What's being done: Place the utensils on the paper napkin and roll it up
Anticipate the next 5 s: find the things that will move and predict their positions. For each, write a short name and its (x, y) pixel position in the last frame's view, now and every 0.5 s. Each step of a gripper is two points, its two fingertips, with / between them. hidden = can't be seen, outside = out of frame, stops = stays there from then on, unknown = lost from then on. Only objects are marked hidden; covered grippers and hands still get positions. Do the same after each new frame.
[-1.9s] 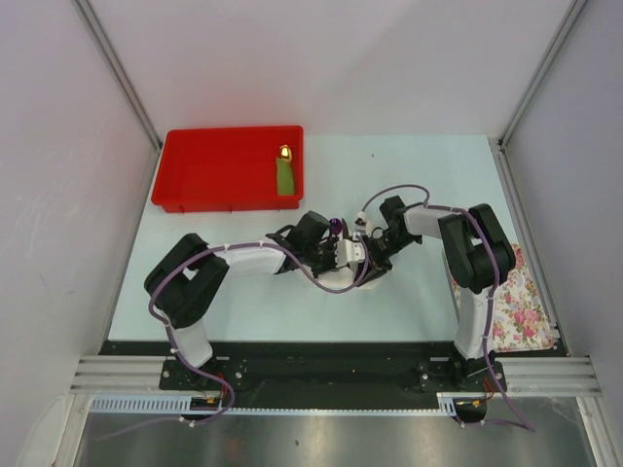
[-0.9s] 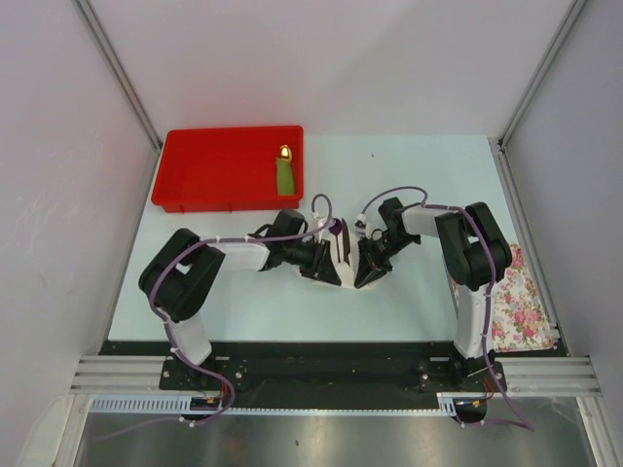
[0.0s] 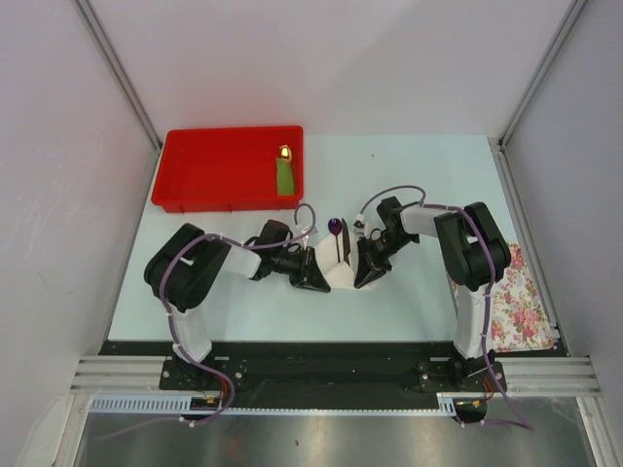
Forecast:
robot's left gripper: (329, 289)/(330, 289) (333, 283)/(334, 283) (331, 284)/(331, 284) (332, 284)/(332, 284) (330, 275)/(337, 273) (329, 267)/(338, 266) (338, 266)/(340, 266) (330, 264)/(337, 264) (344, 260)/(346, 260) (345, 265)/(347, 264) (348, 265)/(350, 264)

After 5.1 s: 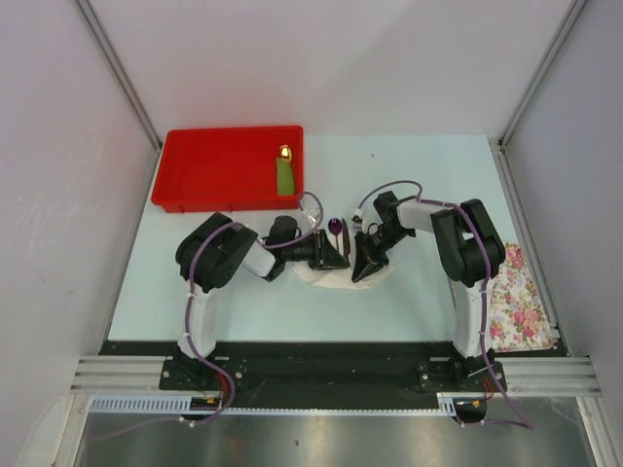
robot's left gripper: (348, 265)/(350, 264) (349, 265)/(350, 264) (349, 265)/(349, 264) (349, 265)/(349, 264) (349, 265)/(349, 264) (349, 265)/(349, 264) (349, 265)/(349, 264) (349, 264)/(349, 264) (348, 263)/(349, 263) (332, 260)/(339, 258) (327, 271)/(331, 270)
robot's right gripper: (353, 280)/(354, 280) (353, 275)/(359, 277) (379, 259)/(393, 264) (373, 266)/(383, 272) (365, 261)/(372, 271) (363, 264)/(373, 278) (367, 263)/(375, 271) (358, 268)/(359, 268) (349, 273)/(349, 273) stops

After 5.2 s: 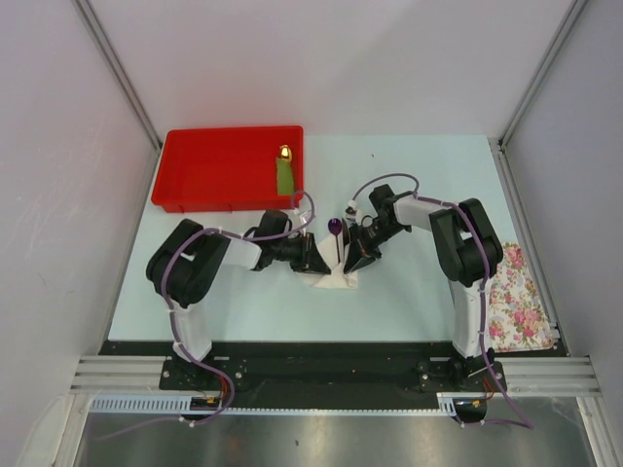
robot's left gripper: (329, 272)/(331, 272) (333, 270)/(333, 270) (334, 270)/(334, 270) (334, 271)/(334, 271) (326, 266)/(332, 265) (314, 254)/(322, 250) (312, 246)/(316, 243) (325, 242)/(329, 240) (336, 250)/(337, 249) (333, 255)/(333, 255) (332, 252)/(333, 252)
robot's right gripper: (345, 272)/(345, 272) (342, 273)/(342, 273) (338, 275)/(338, 275) (336, 275)/(336, 275) (334, 276)/(336, 276) (325, 270)/(336, 277) stops

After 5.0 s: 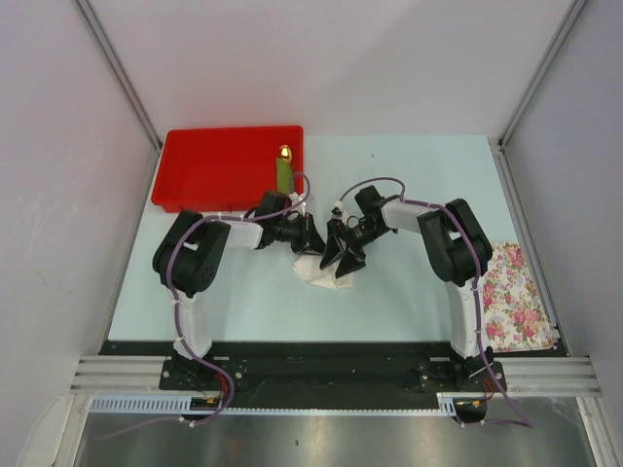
robot's right gripper: (321, 268)/(335, 276) (321, 268)/(335, 276) (323, 266)/(336, 273) (338, 254)/(338, 254) (336, 252)/(336, 252) (335, 253)/(335, 253) (335, 254)/(335, 254) (335, 254)/(335, 254) (338, 243)/(338, 243) (339, 231)/(339, 231) (337, 239)/(337, 239)

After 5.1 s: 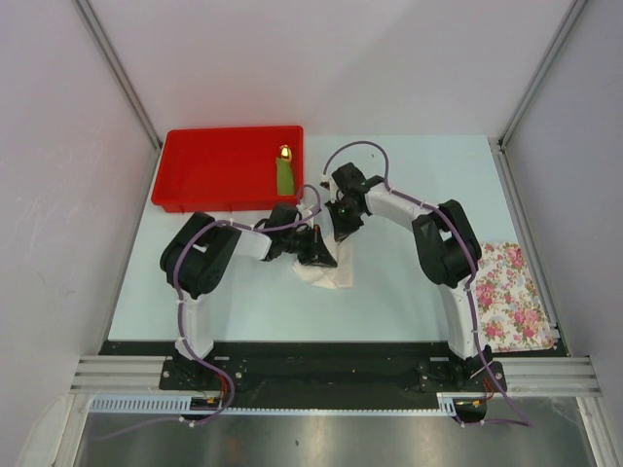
robot's left gripper: (336, 265)/(336, 265) (336, 265)/(336, 265) (336, 265)/(336, 265) (336, 265)/(336, 265) (339, 266)/(339, 266) (339, 271)/(339, 271) (339, 271)/(339, 271) (337, 271)/(338, 271) (287, 261)/(301, 259) (316, 269)/(325, 268) (320, 265)/(326, 264)
robot's right gripper: (338, 239)/(338, 239) (337, 239)/(338, 239) (336, 248)/(336, 247) (337, 259)/(337, 259) stops

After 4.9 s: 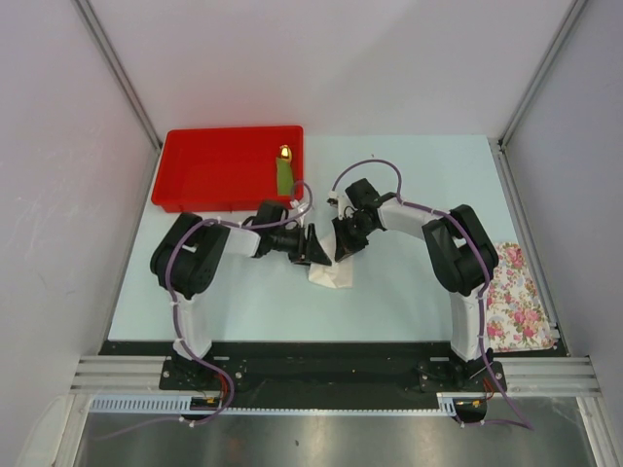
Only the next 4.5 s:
white paper napkin: (332, 263) (331, 263) (338, 262) (341, 262) (341, 262) (341, 262) (344, 261) (348, 261) stops
robot's left gripper: (323, 264)/(330, 263) (315, 269)/(315, 269) (343, 269)/(343, 269) (345, 274)/(345, 274) (345, 274)/(345, 274) (345, 274)/(345, 274) (357, 270)/(357, 270) (361, 271)/(361, 271) stops
robot's right gripper: (337, 261)/(337, 261) (337, 261)/(337, 261) (337, 261)/(337, 261) (338, 260)/(338, 260) (348, 245)/(349, 245) (345, 257)/(345, 257) (345, 258)/(345, 258) (345, 258)/(345, 258) (349, 255)/(349, 255) (359, 238)/(367, 240)

